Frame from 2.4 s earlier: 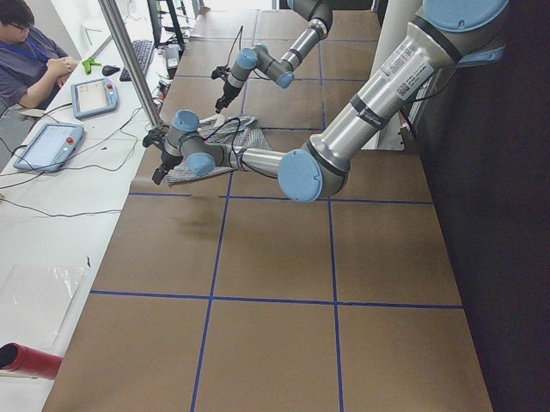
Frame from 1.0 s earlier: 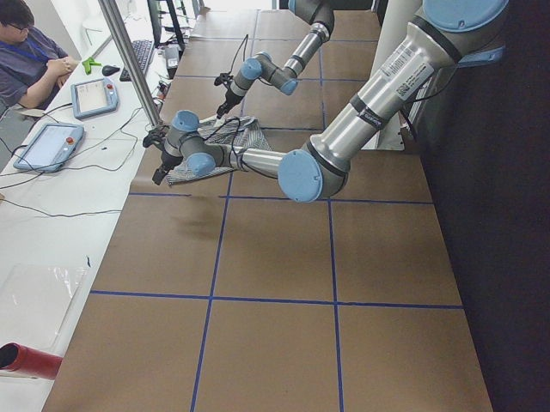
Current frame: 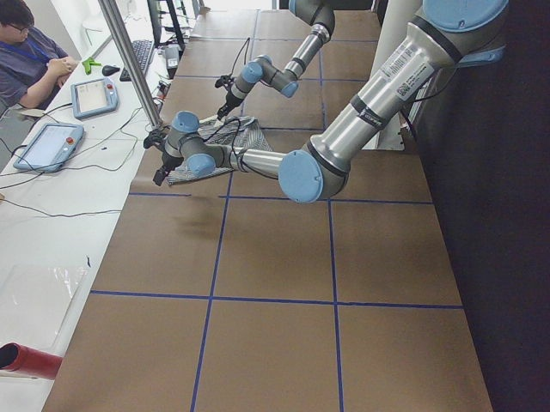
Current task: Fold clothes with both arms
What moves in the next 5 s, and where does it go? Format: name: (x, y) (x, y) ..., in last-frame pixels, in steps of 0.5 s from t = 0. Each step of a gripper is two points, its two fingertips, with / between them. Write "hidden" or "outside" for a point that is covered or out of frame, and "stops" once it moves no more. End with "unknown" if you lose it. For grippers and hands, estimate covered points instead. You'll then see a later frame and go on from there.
striped shirt: (218, 148) (219, 147) (220, 146) (222, 144) (229, 137) (234, 132) stops
robot's right gripper: (219, 119)/(225, 115) (220, 119)/(223, 117) (221, 118)/(221, 117) (232, 113)/(233, 113) (247, 108)/(247, 108) (249, 106)/(251, 103) (259, 99)/(261, 88) (274, 109)/(269, 96) (277, 113)/(270, 102) (276, 115)/(270, 105) (275, 120)/(269, 110)

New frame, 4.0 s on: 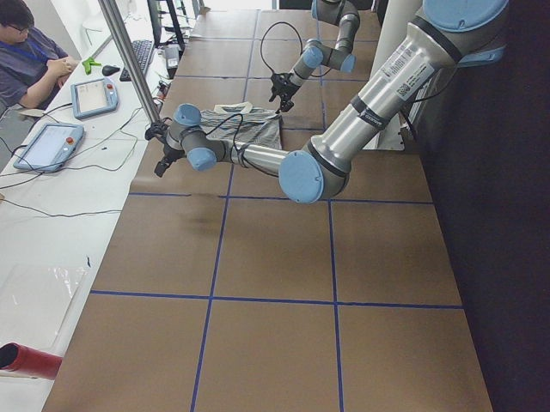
robot's right gripper: (277, 113)/(270, 102) (276, 115)/(270, 105) (275, 120)/(269, 110) (276, 121)/(270, 112) (276, 119)/(271, 111) (275, 118)/(272, 112) (273, 114)/(273, 113) (271, 109)/(271, 109) (275, 100)/(275, 100) (279, 100)/(278, 98) (274, 94)/(271, 84)

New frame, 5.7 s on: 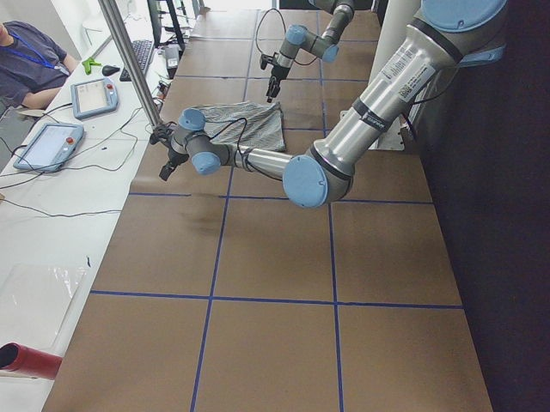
robot's left gripper: (165, 179)/(178, 165) (167, 180)/(180, 166) (167, 180)/(180, 166) (167, 181)/(180, 167) (168, 181)/(181, 167) (168, 181)/(181, 167) (168, 182)/(181, 168) (168, 182)/(181, 168) (168, 181)/(181, 167) (177, 172)/(189, 157) (218, 151)/(225, 132)
robot's right gripper: (269, 103)/(268, 97) (268, 108)/(267, 103) (270, 109)/(269, 102) (270, 108)/(269, 103) (269, 107)/(269, 104) (269, 106)/(269, 106) (270, 103)/(270, 103) (277, 105)/(277, 105) (280, 101)/(280, 101) (279, 96)/(281, 88) (272, 85)/(275, 80)

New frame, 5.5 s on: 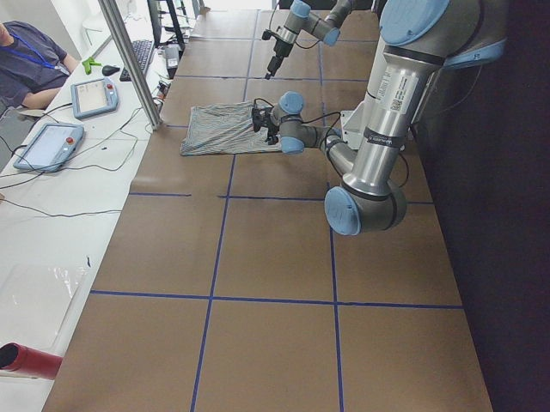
robot's left gripper: (266, 142)/(264, 124) (279, 147)/(275, 135) (281, 152)/(277, 140) (285, 151)/(281, 140) (285, 151)/(281, 140) (284, 149)/(280, 138) (283, 151)/(279, 141) (283, 151)/(279, 141) (281, 147)/(281, 146) stops
robot's right gripper: (267, 80)/(272, 77) (266, 79)/(271, 76) (266, 79)/(271, 76) (266, 79)/(271, 76) (266, 79)/(271, 76) (266, 79)/(271, 76) (266, 79)/(271, 76) (266, 79)/(271, 76) (266, 79)/(271, 76) (266, 82)/(272, 79) (272, 91)/(280, 87)

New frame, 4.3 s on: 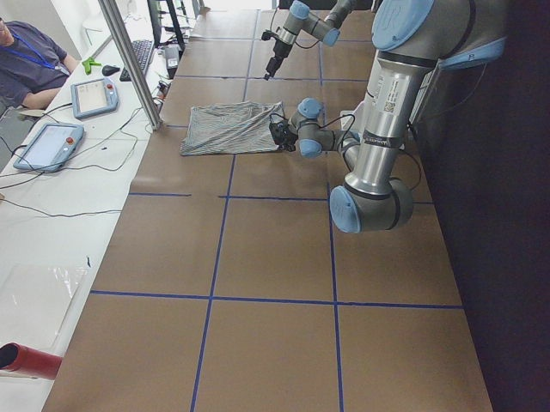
striped shirt: (234, 129) (234, 129) (234, 129) (234, 129) (234, 129) (234, 129) (234, 129) (234, 129) (233, 128) (252, 126) (266, 125)
robot's left gripper: (281, 147)/(281, 146) (280, 145)/(280, 145) (280, 144)/(280, 144) (280, 143)/(280, 142) (280, 143)/(280, 142) (280, 143)/(280, 143) (280, 143)/(280, 143) (280, 143)/(280, 143) (281, 138)/(281, 137) (295, 113)/(295, 113) (304, 104)/(304, 104)
robot's right gripper: (266, 80)/(271, 77) (269, 87)/(277, 83) (274, 98)/(283, 94) (274, 107)/(283, 103) (271, 112)/(280, 108) (272, 114)/(281, 109) (273, 114)/(281, 110) (276, 113)/(277, 112) (277, 109)/(277, 108) (295, 88)/(295, 88) (306, 82)/(306, 82)

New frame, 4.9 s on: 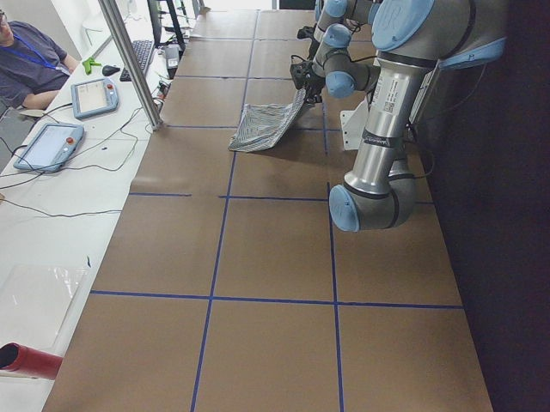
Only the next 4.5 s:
robot's left gripper: (305, 103)/(305, 102) (289, 106)/(289, 106) (260, 112)/(260, 112) (246, 121)/(246, 121) (241, 132)/(241, 132) (240, 137)/(240, 136) (240, 137)/(240, 137) (240, 137)/(240, 137) (234, 139)/(234, 133) (223, 144)/(228, 128)
robot's right gripper: (306, 81)/(306, 81) (298, 84)/(298, 84) (276, 92)/(277, 92) (258, 103)/(259, 102) (252, 106)/(252, 106) (251, 107)/(252, 107) (251, 107)/(252, 107) (251, 107)/(251, 107) (248, 107)/(252, 104) (255, 112)/(261, 102)

